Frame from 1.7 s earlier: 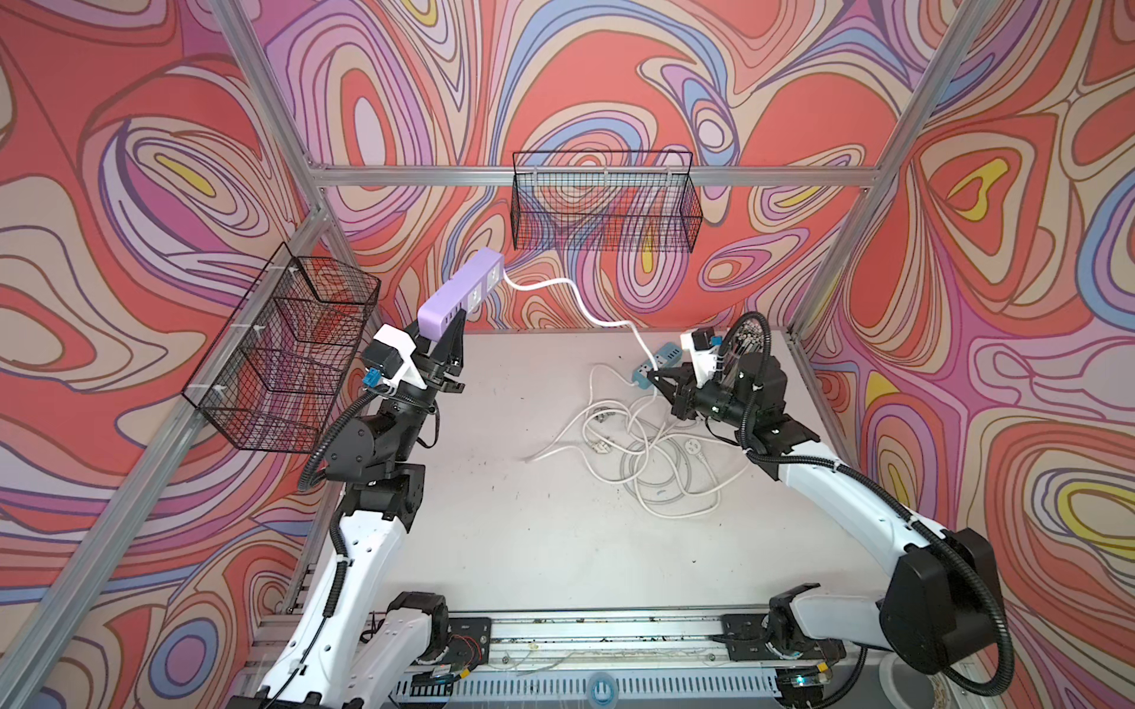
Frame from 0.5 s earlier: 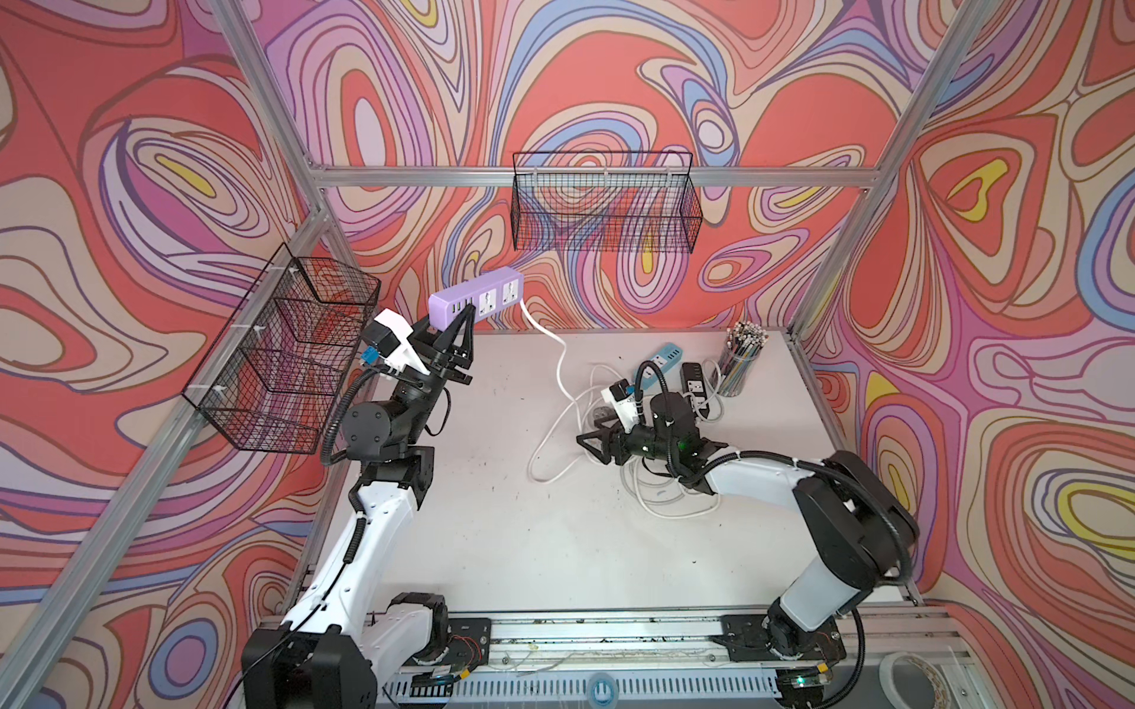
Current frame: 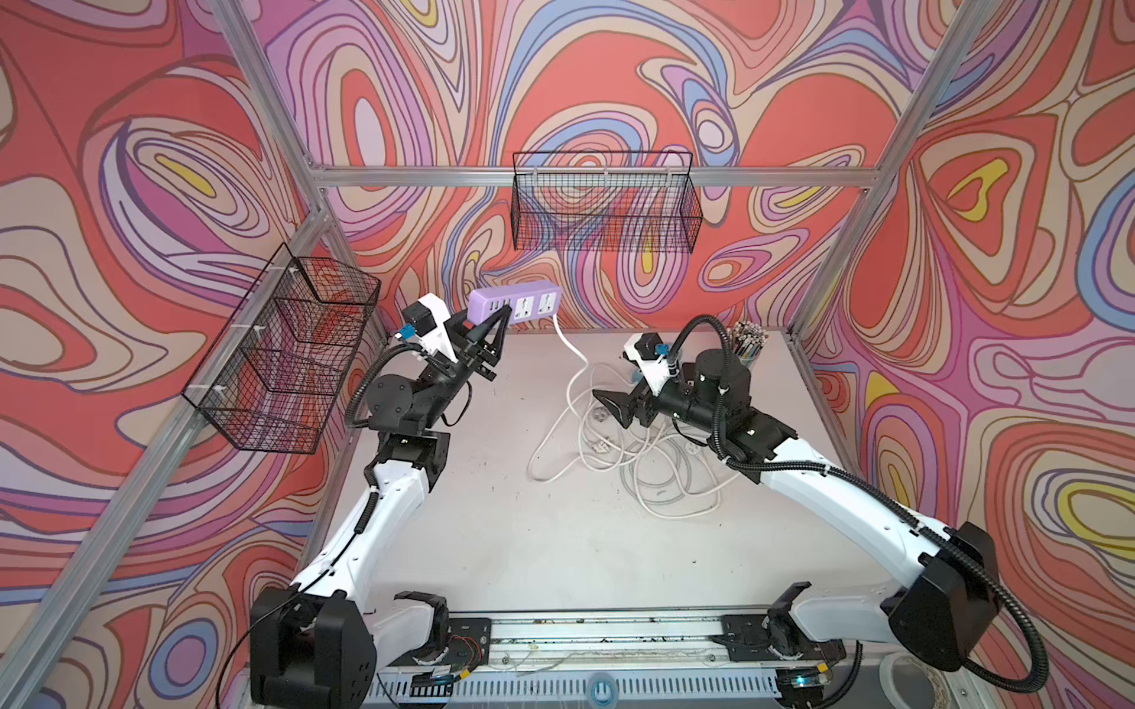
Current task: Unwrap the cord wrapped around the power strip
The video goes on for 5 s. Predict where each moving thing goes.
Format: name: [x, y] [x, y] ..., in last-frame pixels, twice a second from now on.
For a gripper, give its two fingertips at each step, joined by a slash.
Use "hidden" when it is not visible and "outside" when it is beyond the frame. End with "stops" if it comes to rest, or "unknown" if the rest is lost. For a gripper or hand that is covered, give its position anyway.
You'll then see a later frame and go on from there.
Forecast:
purple power strip: [514, 301] [535, 315] [556, 329] [558, 328] [578, 326] [668, 335] [760, 367] [774, 408] [763, 417] [746, 423] [734, 425]
robot's left gripper: [495, 299]/[508, 307] [551, 313]/[562, 322] [563, 325]/[574, 335] [561, 323]/[573, 332] [530, 304]/[573, 335] [503, 301]/[553, 327] [493, 298]/[545, 322] [490, 298]/[542, 322] stops
robot's right gripper: [594, 392]/[622, 357] [594, 356]/[624, 309] [571, 366]/[592, 323] [574, 350]/[584, 329] [577, 351]/[590, 329] [663, 351]/[682, 340] [758, 385]/[778, 391] [765, 409]/[784, 418] [754, 416]/[771, 425] [736, 418]/[753, 424] [722, 421]/[739, 427]

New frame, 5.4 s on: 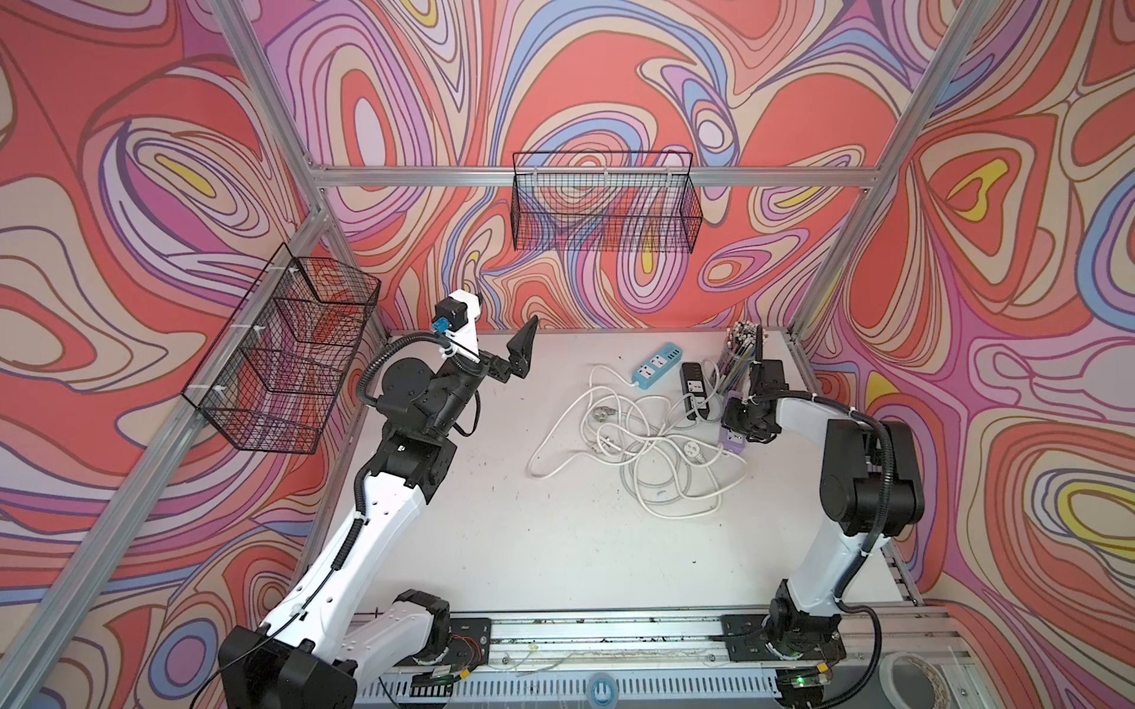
robot's left gripper: [483, 296]/[535, 318] [483, 295]/[535, 318] [483, 295]/[535, 318] [483, 295]/[535, 318] [482, 296]/[534, 317] [477, 343]/[525, 352] [448, 417]/[496, 416] [437, 435]/[485, 432] [438, 440]/[483, 439] [435, 426]/[479, 427] [439, 425]/[482, 426]
robot's right gripper: [725, 422]/[743, 428] [735, 426]/[755, 433] [727, 428]/[760, 440] [732, 404]/[770, 417] [721, 372]/[761, 380] [703, 366]/[741, 364] [702, 387]/[740, 384] [711, 392]/[751, 392] [712, 397]/[752, 399] [711, 410]/[750, 412] [711, 412]/[750, 413]

